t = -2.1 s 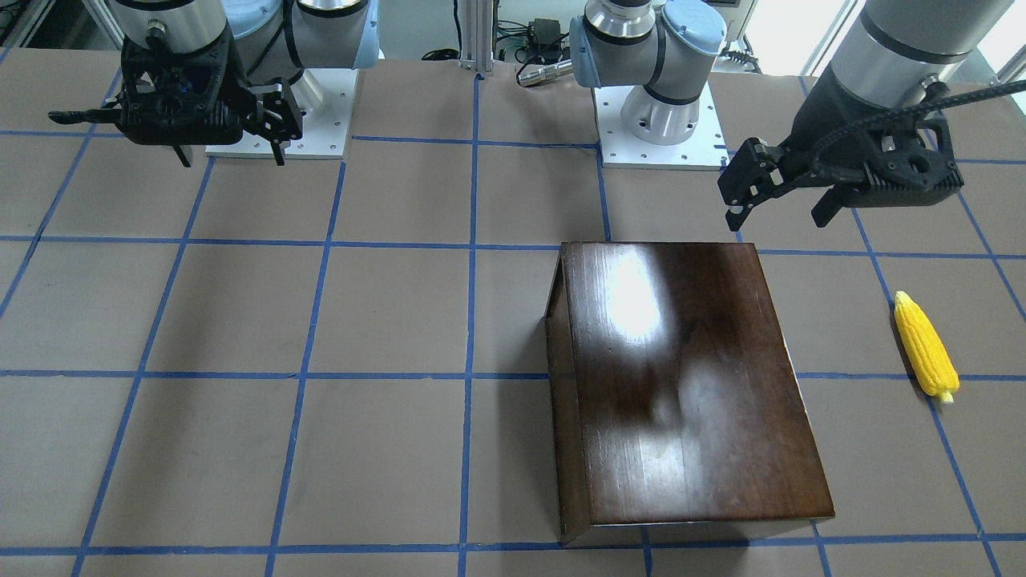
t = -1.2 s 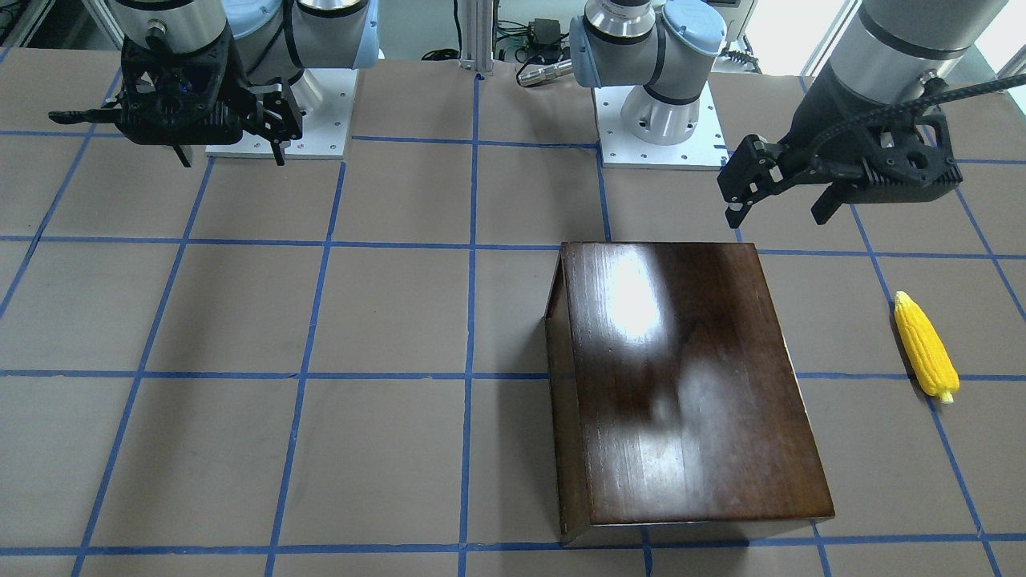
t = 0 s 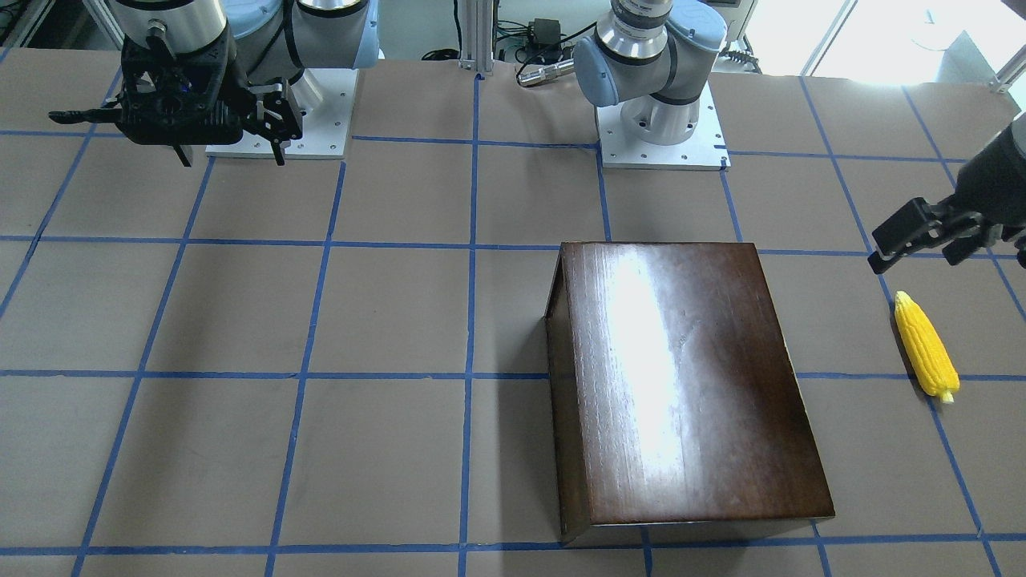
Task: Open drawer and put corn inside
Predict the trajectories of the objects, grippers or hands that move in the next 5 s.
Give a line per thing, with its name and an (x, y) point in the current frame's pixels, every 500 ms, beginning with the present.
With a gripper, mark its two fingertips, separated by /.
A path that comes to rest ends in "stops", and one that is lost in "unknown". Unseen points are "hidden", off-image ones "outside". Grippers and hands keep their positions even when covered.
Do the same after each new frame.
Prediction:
wooden drawer with handle: hidden hidden hidden hidden hidden hidden hidden (757, 385) (766, 385) (778, 385) (788, 385)
robot's left gripper: (950, 271)/(882, 278) (940, 324)/(877, 329) (894, 364)/(838, 364) (859, 380)/(809, 377) (843, 386)/(794, 382) (827, 394)/(780, 390) (824, 397)/(778, 393) (831, 397)/(784, 394) (835, 396)/(789, 393) (851, 393)/(806, 390) (864, 389)/(819, 388)

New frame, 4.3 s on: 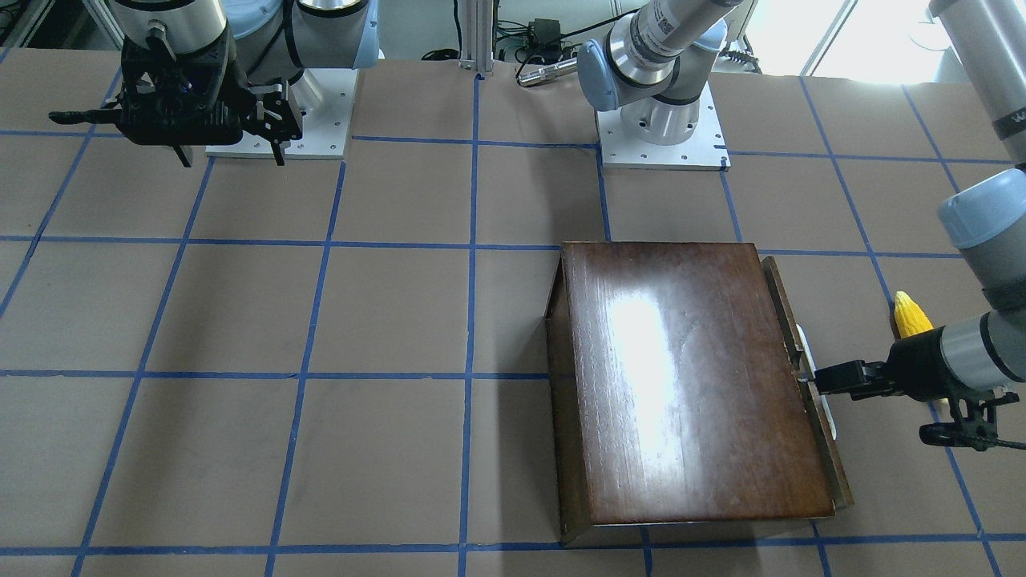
wooden drawer with handle: (773, 385) (783, 385) (795, 385) (812, 385) (821, 385) (829, 385) stops
robot's left gripper: (844, 393)/(799, 391) (856, 391)/(811, 390) (874, 386)/(830, 386) (888, 384)/(841, 384) (904, 379)/(858, 379) (914, 376)/(867, 376) (938, 357)/(887, 358) (972, 329)/(916, 330) (1000, 325)/(947, 328) (990, 341)/(938, 345) (970, 364)/(918, 363)

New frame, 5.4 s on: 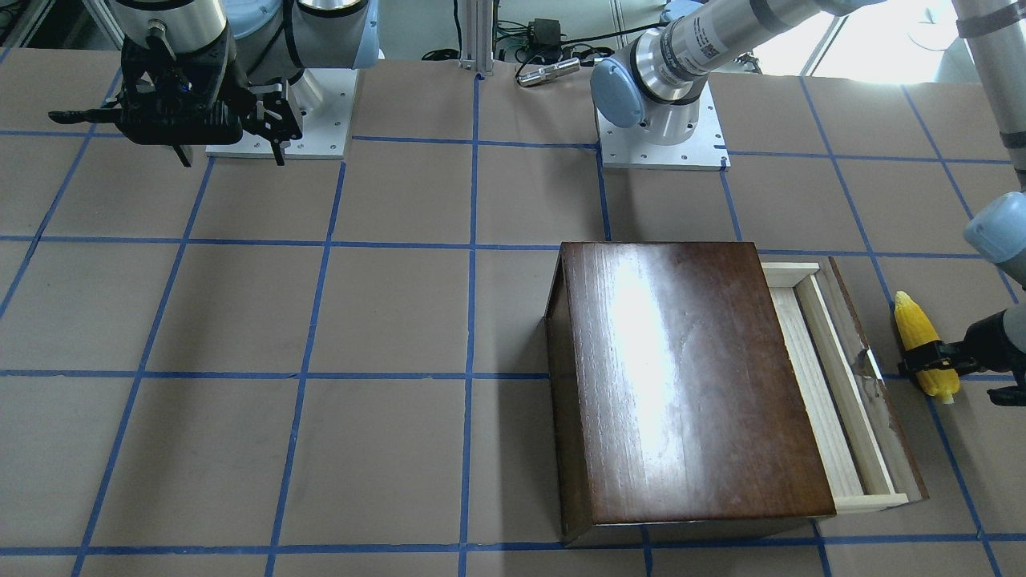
yellow corn cob: (925, 346) (925, 346) (932, 343) (940, 339) (943, 338) (962, 319) (994, 287) (921, 307) (880, 322) (845, 335) (826, 347)
robot's left gripper: (950, 372)/(900, 371) (941, 373)/(893, 370) (928, 373)/(904, 372) (923, 372)/(916, 372) (924, 372)/(916, 371) (953, 364)/(945, 364) (985, 335)/(978, 334) (918, 349)/(912, 349) (825, 372)/(820, 372) (818, 379)/(810, 378) (864, 364)/(800, 362)

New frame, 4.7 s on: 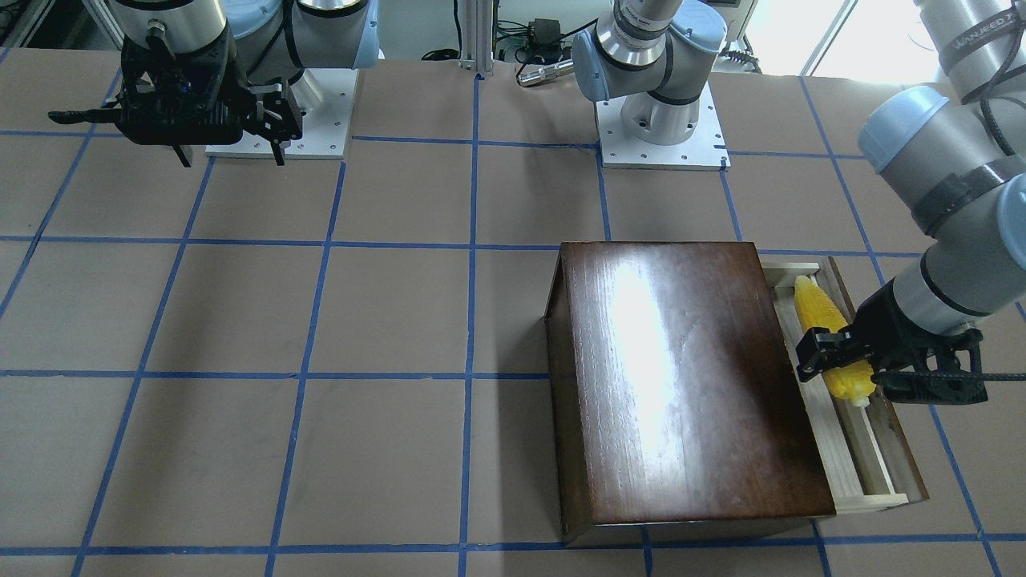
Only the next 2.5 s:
yellow corn cob: (832, 340) (823, 351) (814, 363) stops
robot's left gripper: (836, 377)/(801, 376) (872, 351)/(803, 348) (878, 263)/(802, 258) (824, 221)/(748, 218) (740, 225)/(665, 224) (734, 222)/(658, 220)

